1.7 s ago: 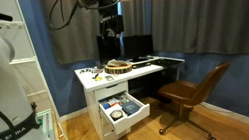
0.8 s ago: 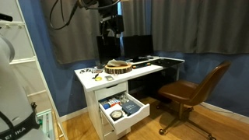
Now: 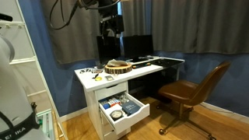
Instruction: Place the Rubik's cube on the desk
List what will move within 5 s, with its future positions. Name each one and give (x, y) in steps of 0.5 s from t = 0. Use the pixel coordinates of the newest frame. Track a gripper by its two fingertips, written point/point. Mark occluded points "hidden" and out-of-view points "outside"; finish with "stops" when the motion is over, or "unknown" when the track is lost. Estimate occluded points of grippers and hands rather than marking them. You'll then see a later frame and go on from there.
gripper: (118, 44)/(108, 45) (118, 44)/(108, 45) (112, 49)/(99, 50) (105, 54)/(91, 55) (103, 60)/(89, 61) (103, 60)/(89, 61) (103, 60)/(89, 61) (105, 59)/(92, 60) (106, 64)/(95, 64) (111, 72)/(103, 71) (113, 81)/(106, 79)

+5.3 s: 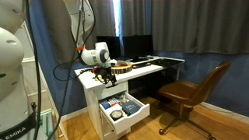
Rubik's cube: (114, 103) (114, 103) (114, 103) (114, 103) (114, 103) (114, 103) (114, 103) (114, 103) (114, 102) (113, 100) (112, 97)
gripper: (114, 86)/(107, 84) (113, 88)/(107, 85) (112, 93)/(106, 89) (113, 99)/(106, 95) (113, 101)/(108, 97) (113, 104)/(108, 99) (113, 105)/(109, 101) (113, 105)/(109, 102) (113, 104)/(109, 101) (113, 100)/(110, 96) (114, 96)/(110, 92)

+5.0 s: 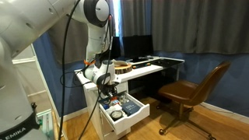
Rubik's cube: (112, 97) (111, 88) (109, 77) (99, 72) (97, 72) (97, 73) (96, 74) (97, 77) (99, 79) stops
gripper: (114, 96)/(110, 92) (113, 89)/(109, 85) (110, 76)/(105, 73) (101, 71)/(95, 69) (99, 71)/(94, 69) (98, 71)/(93, 70) (99, 72)/(93, 72) (100, 75)/(94, 75) (102, 77)/(96, 77) (102, 77)/(97, 77) (104, 75)/(96, 75)

